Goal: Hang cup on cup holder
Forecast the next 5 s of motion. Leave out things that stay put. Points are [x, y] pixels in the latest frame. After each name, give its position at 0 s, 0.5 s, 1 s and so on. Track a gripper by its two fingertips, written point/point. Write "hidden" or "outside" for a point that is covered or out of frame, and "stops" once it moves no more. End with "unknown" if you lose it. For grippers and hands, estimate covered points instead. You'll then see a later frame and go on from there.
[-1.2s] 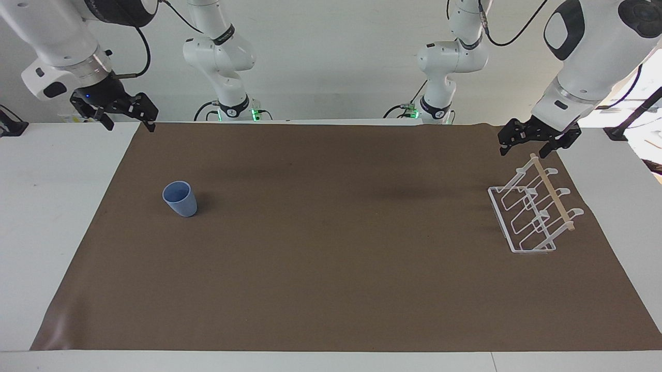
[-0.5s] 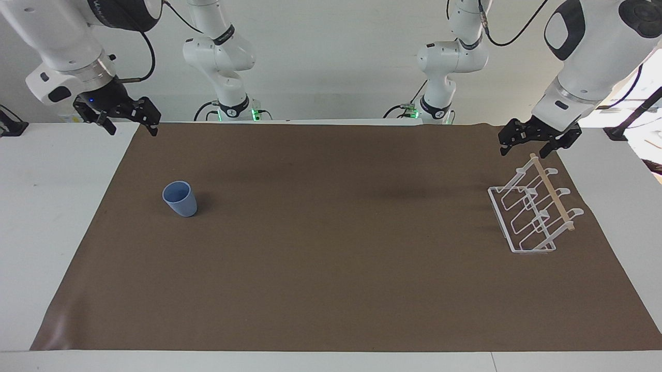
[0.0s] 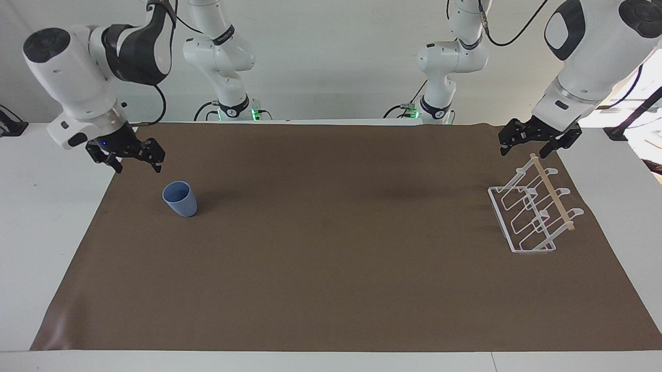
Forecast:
blue plastic cup: [180, 198] [180, 198] [180, 198] [181, 198] [211, 189] [264, 173] [321, 163] [360, 161] [375, 160] stops
robot's left gripper: [505, 152]/[542, 154] [505, 152]/[542, 154] [505, 152]/[542, 154] [505, 152]/[542, 154] [505, 152]/[542, 154] [505, 152]/[542, 154] [502, 148]/[534, 142] [455, 157]/[473, 138] [421, 154]/[423, 131] [390, 165]/[392, 141] [376, 182]/[379, 161]
robot's right gripper: [122, 172]/[158, 172] [140, 192]/[170, 189] [150, 201]/[176, 198] [167, 201]/[171, 201] [197, 195]/[198, 195] [260, 178]/[260, 178] [313, 170]/[314, 169] [357, 163]/[357, 162] [369, 163]/[370, 162] stops

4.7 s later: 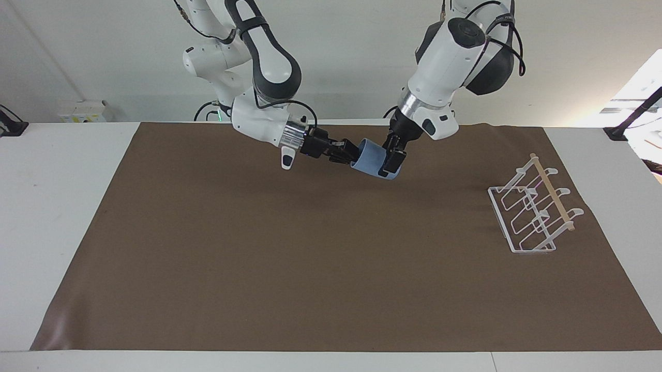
blue plastic cup: [376, 159] [375, 160] [380, 161] [437, 177] [502, 192] [546, 198] [555, 202] [546, 210] [532, 223] stops
robot's left gripper: [383, 174]/[386, 150] [376, 181]/[379, 162] [376, 181]/[378, 162] [423, 197]/[422, 176] [516, 209]/[517, 187] [566, 215]/[568, 190] [575, 215]/[574, 191] [571, 221]/[571, 197] [574, 225]/[570, 195] [577, 212]/[576, 181] [576, 192]/[589, 163]
robot's right gripper: [370, 163]/[370, 162] [369, 163]/[369, 163] [362, 171]/[366, 168] [308, 184]/[315, 176] [201, 193]/[220, 187] [131, 173]/[162, 170] [102, 129]/[143, 127] [114, 135]/[153, 134] [120, 136]/[159, 135] [125, 135]/[164, 134] [136, 135]/[175, 133]

